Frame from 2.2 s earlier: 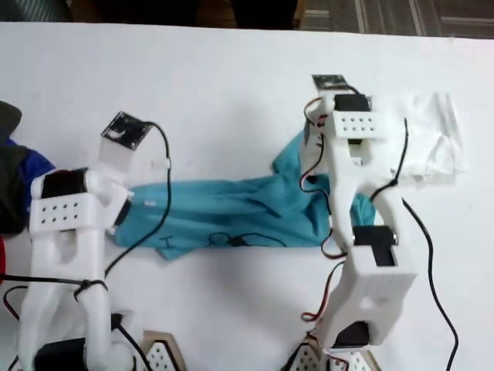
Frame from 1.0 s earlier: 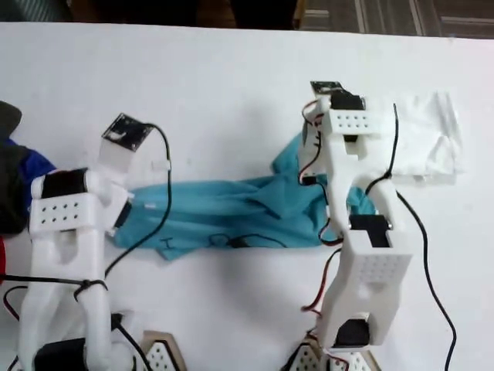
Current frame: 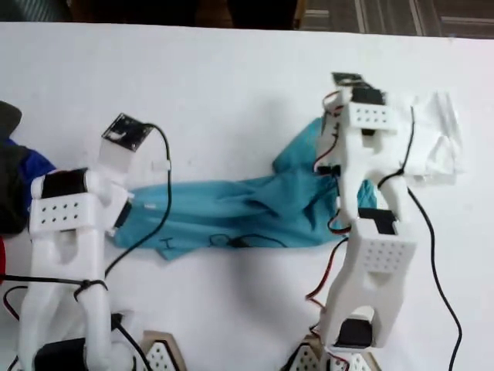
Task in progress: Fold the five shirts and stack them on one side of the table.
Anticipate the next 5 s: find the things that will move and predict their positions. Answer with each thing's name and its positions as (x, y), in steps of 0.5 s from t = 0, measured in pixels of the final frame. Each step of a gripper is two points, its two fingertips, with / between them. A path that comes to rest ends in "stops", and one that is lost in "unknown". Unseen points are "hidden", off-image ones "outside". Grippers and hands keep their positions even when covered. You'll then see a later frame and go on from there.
left gripper: (114, 205)/(119, 208) (114, 205)/(119, 208) (114, 205)/(119, 208) (114, 205)/(119, 208) (114, 205)/(119, 208) (114, 205)/(119, 208) (113, 205)/(117, 208) (110, 204)/(115, 207) (108, 204)/(112, 207) (104, 204)/(108, 207) (100, 203)/(105, 206)
right gripper: (330, 163)/(344, 164) (318, 169)/(334, 169) (309, 173)/(326, 172) (310, 169)/(327, 168) (311, 160)/(328, 159) (309, 157)/(325, 156) (305, 159)/(318, 158) (301, 162)/(311, 161) (296, 164)/(304, 163) (287, 162)/(298, 160) (280, 158)/(296, 155)

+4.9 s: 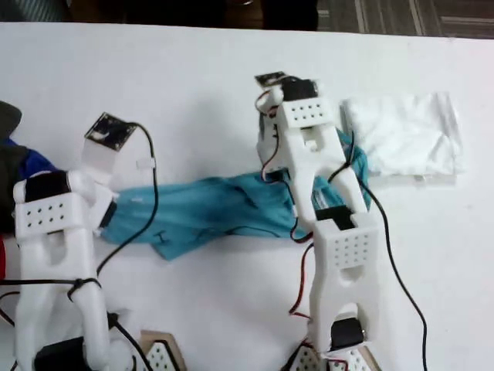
teal T-shirt: (252, 199) (252, 199) (252, 199) (252, 199) (252, 199) (252, 197) (252, 197) (252, 189) (249, 163) (247, 149) (264, 170)
left gripper: (100, 203)/(105, 206) (100, 203)/(105, 206) (100, 203)/(105, 206) (100, 203)/(105, 206) (100, 203)/(105, 206) (100, 203)/(105, 206) (100, 203)/(105, 206) (97, 192)/(102, 195) (91, 155)/(96, 158) (71, 132)/(78, 135) (59, 140)/(67, 143)
right gripper: (278, 160)/(293, 157) (287, 151)/(305, 149) (293, 150)/(310, 148) (298, 156)/(313, 155) (301, 160)/(308, 160) (304, 137)/(310, 137) (304, 141)/(309, 140) (315, 120)/(320, 120) (346, 72)/(352, 72) (399, 60)/(409, 62) (444, 77)/(450, 80)

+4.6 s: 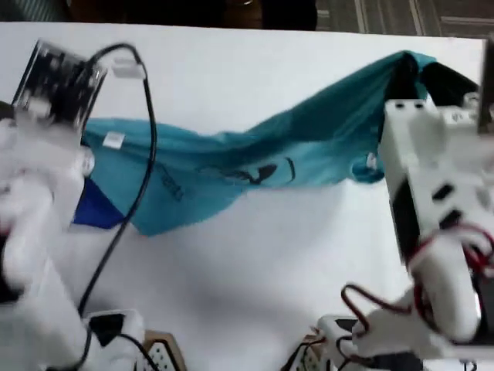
teal T-shirt: (247, 147) (268, 176) (289, 205) (283, 193) (270, 175) (250, 177) (245, 187) (248, 195) (250, 202) (252, 208) (252, 209)
left gripper: (66, 128)/(73, 131) (57, 143)/(65, 146) (48, 158)/(56, 160) (52, 142)/(60, 144) (72, 122)/(79, 125) (111, 104)/(117, 108) (127, 121)/(132, 124) (128, 149)/(133, 152) (130, 192)/(135, 196) (136, 238)/(141, 241) (141, 249)/(145, 252)
right gripper: (411, 60)/(421, 62) (452, 82)/(457, 85) (492, 104)/(492, 107) (480, 61)/(486, 64) (443, 17)/(452, 19) (379, 48)/(386, 49) (345, 80)/(351, 81) (345, 93)/(351, 94) (348, 132)/(354, 133) (349, 196)/(355, 197) (350, 207)/(355, 208)

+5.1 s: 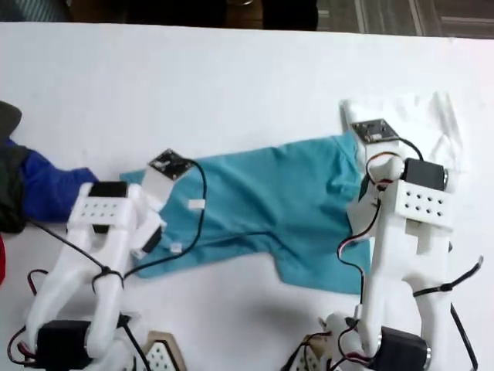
royal blue shirt: (48, 188) (48, 188) (48, 188) (48, 188) (48, 188) (48, 188) (48, 188) (47, 188) (45, 188) (41, 189) (38, 190)
left gripper: (141, 250)/(146, 253) (143, 258)/(147, 261) (143, 260)/(149, 263) (130, 233)/(141, 240) (133, 213)/(146, 221) (155, 233)/(166, 240) (137, 221)/(146, 226) (108, 206)/(115, 209) (93, 211)/(99, 213) (105, 203)/(113, 206) (118, 194)/(127, 199)
right gripper: (350, 206)/(355, 208) (346, 224)/(351, 225) (341, 237)/(350, 239) (343, 210)/(356, 212) (334, 175)/(347, 175) (316, 175)/(325, 174) (329, 166)/(335, 166) (336, 159)/(342, 159) (331, 189)/(337, 190) (337, 204)/(343, 205) (343, 218)/(349, 220)

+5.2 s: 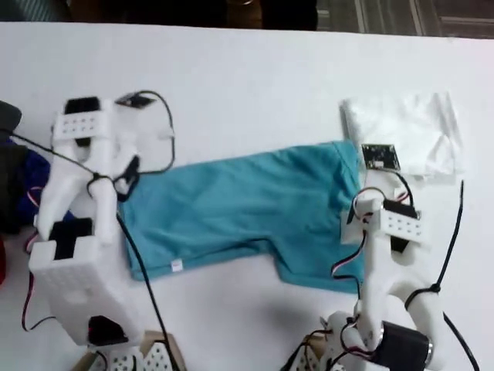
left gripper: (123, 191)/(133, 196) (126, 183)/(133, 187) (127, 178)/(133, 182) (125, 191)/(134, 196) (133, 225)/(144, 232) (137, 243)/(145, 248) (140, 253)/(147, 257) (142, 262)/(149, 267) (143, 252)/(150, 257) (145, 196)/(152, 201) (152, 189)/(157, 193)
right gripper: (346, 224)/(351, 226) (345, 228)/(350, 231) (344, 232)/(350, 234) (344, 231)/(350, 233) (344, 231)/(350, 234) (344, 232)/(350, 234) (344, 232)/(350, 234) (344, 232)/(350, 234) (345, 218)/(350, 221) (347, 148)/(353, 148) (321, 149)/(326, 148)

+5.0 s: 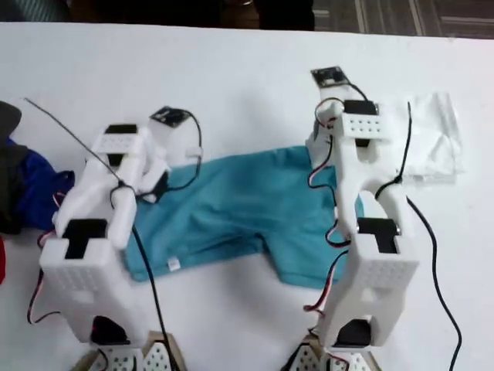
teal T-shirt: (249, 212) (234, 209) (229, 204) stops
left gripper: (152, 189)/(157, 193) (136, 184)/(141, 187) (130, 168)/(136, 171) (135, 192)/(140, 195) (137, 211)/(143, 214) stops
right gripper: (321, 149)/(326, 148) (297, 149)/(303, 148) (298, 155)/(303, 155) (309, 149)/(314, 148) (288, 192)/(294, 190) (278, 245)/(284, 241) (279, 268)/(287, 261) (280, 285)/(290, 273) (274, 290)/(287, 273) (279, 284)/(289, 270) (281, 281)/(286, 275)

